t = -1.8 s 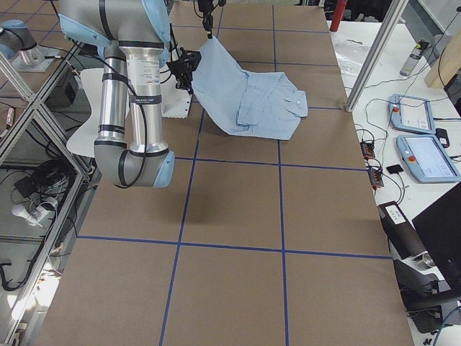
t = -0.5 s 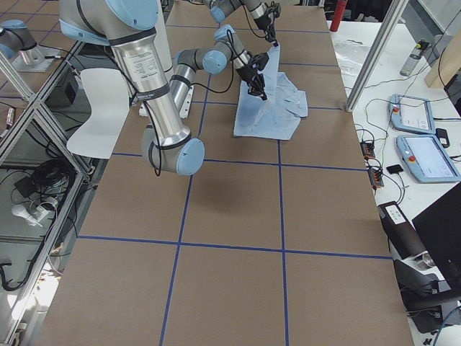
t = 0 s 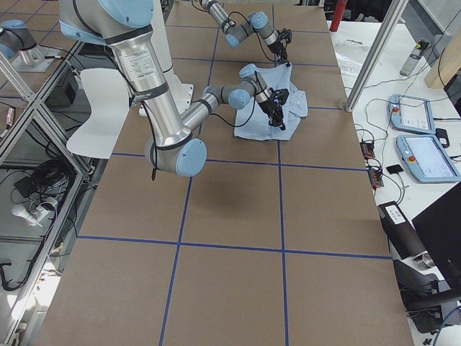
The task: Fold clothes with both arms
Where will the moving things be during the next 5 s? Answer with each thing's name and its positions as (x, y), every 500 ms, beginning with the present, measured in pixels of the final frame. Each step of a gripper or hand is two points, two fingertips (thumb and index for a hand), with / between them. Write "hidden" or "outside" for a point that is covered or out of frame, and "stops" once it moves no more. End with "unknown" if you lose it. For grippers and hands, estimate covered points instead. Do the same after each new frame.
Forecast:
light blue shirt: (271, 103) (270, 104) (270, 105) (270, 106) (270, 106) (270, 106) (270, 106) (270, 103) (270, 100) (276, 92) (286, 84)
robot's left gripper: (289, 66)/(289, 66) (291, 70)/(291, 70) (291, 70)/(291, 71) (281, 63)/(277, 69) (264, 55)/(260, 60) (254, 62)/(251, 66) (249, 69)/(248, 72) (247, 72)/(247, 73) (251, 69)/(251, 69) (283, 56)/(283, 56) (317, 58)/(317, 58)
robot's right gripper: (284, 129)/(284, 129) (288, 138)/(288, 139) (289, 130)/(288, 135) (288, 118)/(285, 131) (288, 119)/(285, 131) (288, 119)/(285, 132) (288, 119)/(285, 132) (288, 119)/(285, 132) (288, 120)/(284, 132) (287, 119)/(284, 131) (285, 114)/(282, 127)

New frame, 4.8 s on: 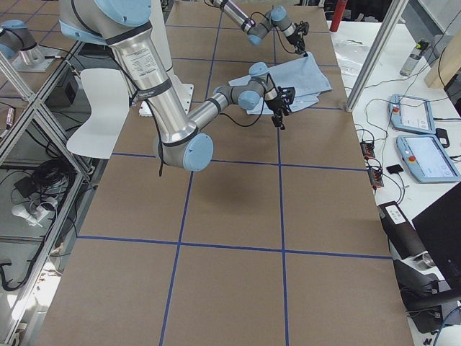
robot's left gripper: (306, 56)/(306, 57) (323, 56)/(323, 56) (318, 47)/(314, 55) (313, 43)/(308, 51) (311, 42)/(306, 50) (310, 42)/(305, 50) (308, 42)/(303, 50) (307, 43)/(303, 51) (307, 43)/(302, 51) (298, 47)/(293, 53) (287, 52)/(283, 57)
robot's right gripper: (287, 116)/(283, 129) (283, 110)/(280, 123) (280, 95)/(276, 107) (274, 84)/(272, 93) (268, 87)/(271, 92) (257, 96)/(264, 98) (260, 100)/(268, 101) (275, 118)/(283, 120) (283, 102)/(289, 108) (278, 92)/(272, 103) (257, 96)/(245, 105)

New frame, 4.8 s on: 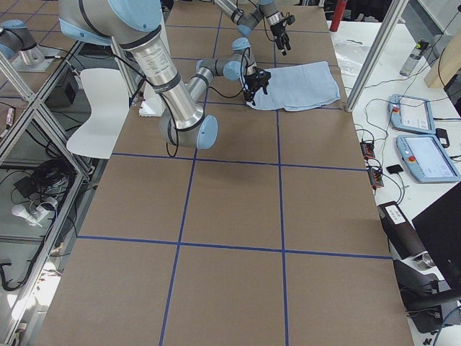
robot's left gripper: (289, 51)/(285, 56) (286, 53)/(282, 58) (286, 53)/(282, 58) (286, 53)/(282, 58) (286, 53)/(282, 58) (286, 53)/(282, 58) (286, 53)/(282, 58) (286, 53)/(282, 58) (286, 53)/(282, 58) (286, 53)/(282, 58) (278, 49)/(275, 53)
robot's right gripper: (265, 95)/(254, 105) (253, 97)/(241, 105) (254, 95)/(242, 102) (256, 94)/(246, 100) (257, 94)/(247, 101) (255, 96)/(251, 99) (255, 96)/(252, 98) (256, 96)/(253, 99) (257, 95)/(253, 98) (256, 95)/(255, 95) (257, 92)/(256, 92)

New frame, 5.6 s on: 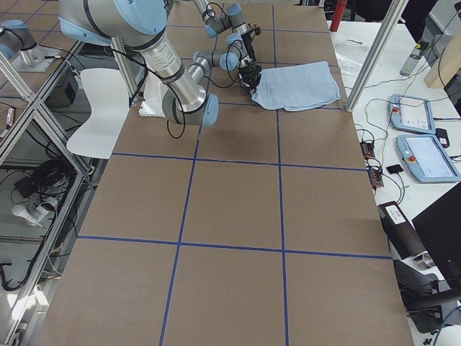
light blue shirt: (293, 87) (293, 87) (293, 87) (293, 87) (293, 87) (293, 87) (293, 87) (292, 88) (291, 89) (281, 93) (268, 97)
robot's left gripper: (255, 62)/(253, 65) (249, 70)/(248, 73) (246, 73)/(246, 76) (241, 72)/(241, 76) (240, 72)/(240, 76) (240, 72)/(240, 76) (241, 74)/(241, 77) (241, 74)/(241, 77) (241, 75)/(241, 75) (240, 74)/(240, 75) (224, 75)/(224, 75)
robot's right gripper: (256, 93)/(256, 94) (256, 94)/(256, 94) (256, 94)/(256, 94) (256, 94)/(256, 94) (256, 94)/(256, 95) (256, 95)/(256, 95) (256, 94)/(256, 95) (256, 94)/(256, 95) (255, 97)/(255, 97) (244, 99)/(244, 99) (225, 90)/(224, 90)

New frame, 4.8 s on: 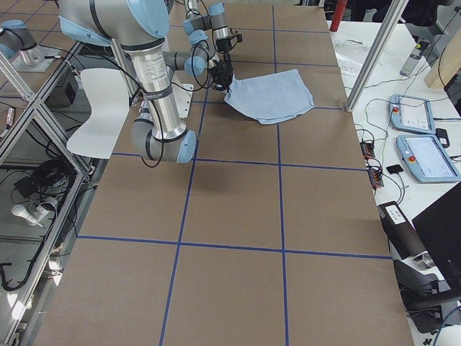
robot's left gripper: (231, 76)/(231, 76) (213, 70)/(213, 70) (215, 66)/(215, 66) (239, 61)/(239, 61) (264, 64)/(264, 64) (277, 70)/(277, 70) (281, 72)/(281, 72) (287, 66)/(287, 66) (287, 65)/(287, 65) (287, 60)/(285, 66) (286, 57)/(282, 65)
robot's right gripper: (231, 93)/(230, 93) (221, 86)/(221, 86) (225, 84)/(225, 84) (242, 83)/(241, 83) (264, 87)/(264, 87) (276, 90)/(276, 91) (283, 91)/(283, 91) (288, 87)/(288, 87) (292, 87)/(291, 88) (298, 75)/(294, 84) (297, 74)/(292, 86)

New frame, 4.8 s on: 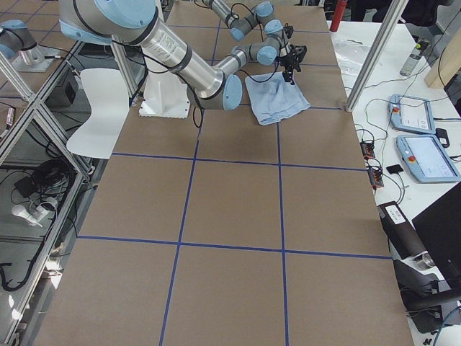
human hand: outside outside outside outside outside (6, 248)/(10, 253) (8, 213)/(11, 220) (30, 208)/(28, 215) (45, 203)/(39, 211) (45, 198)/(40, 204) (72, 190)/(67, 197)
robot's left gripper: (286, 58)/(283, 66) (283, 52)/(279, 59) (285, 24)/(278, 33) (283, 1)/(275, 10) outside/(272, 3) outside outside outside stops
robot's right gripper: (299, 72)/(293, 84) (295, 80)/(290, 91) (294, 102)/(294, 113) (293, 138)/(300, 153) (265, 187)/(271, 208) (236, 214)/(238, 238) stops

